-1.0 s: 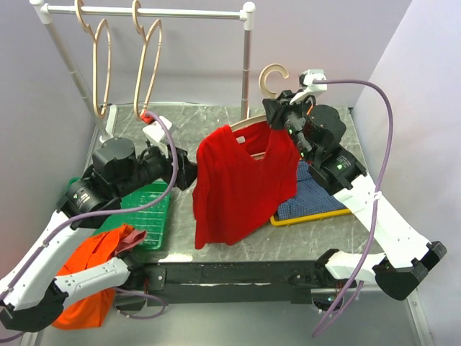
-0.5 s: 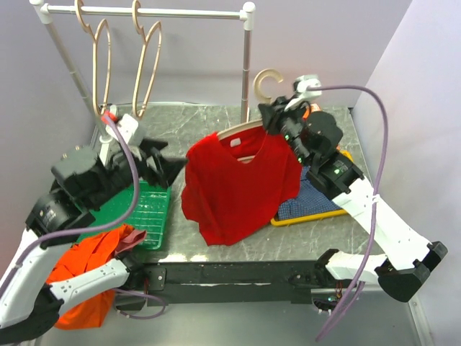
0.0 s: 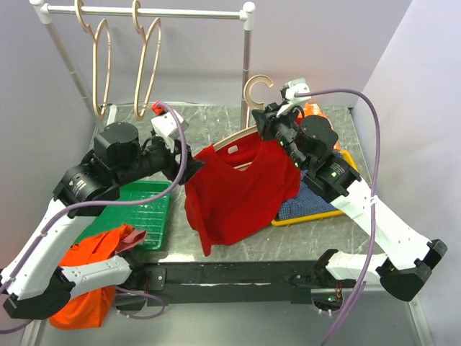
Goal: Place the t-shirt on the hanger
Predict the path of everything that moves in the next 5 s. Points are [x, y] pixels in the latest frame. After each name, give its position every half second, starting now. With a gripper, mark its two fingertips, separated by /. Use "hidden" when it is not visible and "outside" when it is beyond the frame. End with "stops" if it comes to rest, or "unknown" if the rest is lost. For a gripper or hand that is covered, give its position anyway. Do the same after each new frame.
red t-shirt: [242, 185] [242, 184] [242, 184] [232, 187] [225, 186] [220, 182] [216, 176] [202, 159] [184, 137] [181, 137] [177, 144]
beige hanger: [252, 136] [250, 138] [246, 142] [238, 149] [227, 148] [217, 143] [210, 134] [191, 112] [170, 84] [171, 79] [168, 89]
robot's left gripper: [190, 148]/[205, 163] [206, 161]/[210, 165] [210, 169]/[212, 171] [219, 161]/[220, 162] [207, 163]/[208, 164] [197, 163]/[198, 163] [189, 158]/[190, 159] [166, 131]/[167, 132] [151, 114]/[152, 115] [156, 112]/[158, 113] [156, 121]/[158, 121]
robot's right gripper: [254, 109]/[259, 108] [249, 113]/[253, 111] [244, 117]/[249, 114] [227, 126]/[232, 123] [247, 124]/[273, 114] [255, 133]/[272, 127] [268, 113]/[268, 113] [264, 140]/[282, 139] [218, 166]/[234, 163] [213, 191]/[226, 186] [182, 192]/[196, 188]

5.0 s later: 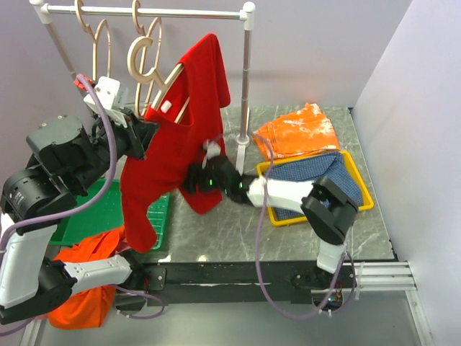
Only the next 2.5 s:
red t-shirt: [177, 144] [187, 143] [192, 115] [197, 105] [198, 101] [197, 106]
beige hanger: [168, 89] [187, 94] [189, 62] [191, 53] [192, 53] [193, 57]
robot's left gripper: [157, 122]/[158, 123] [180, 119]/[181, 119] [186, 80]/[187, 80] [190, 70]/[191, 70] [186, 70]/[197, 71] [157, 83]/[185, 86]
robot's right gripper: [183, 185]/[197, 182] [180, 151]/[194, 150] [180, 154]/[194, 152] [175, 162]/[189, 159] [178, 160]/[194, 157] [205, 155]/[224, 152]

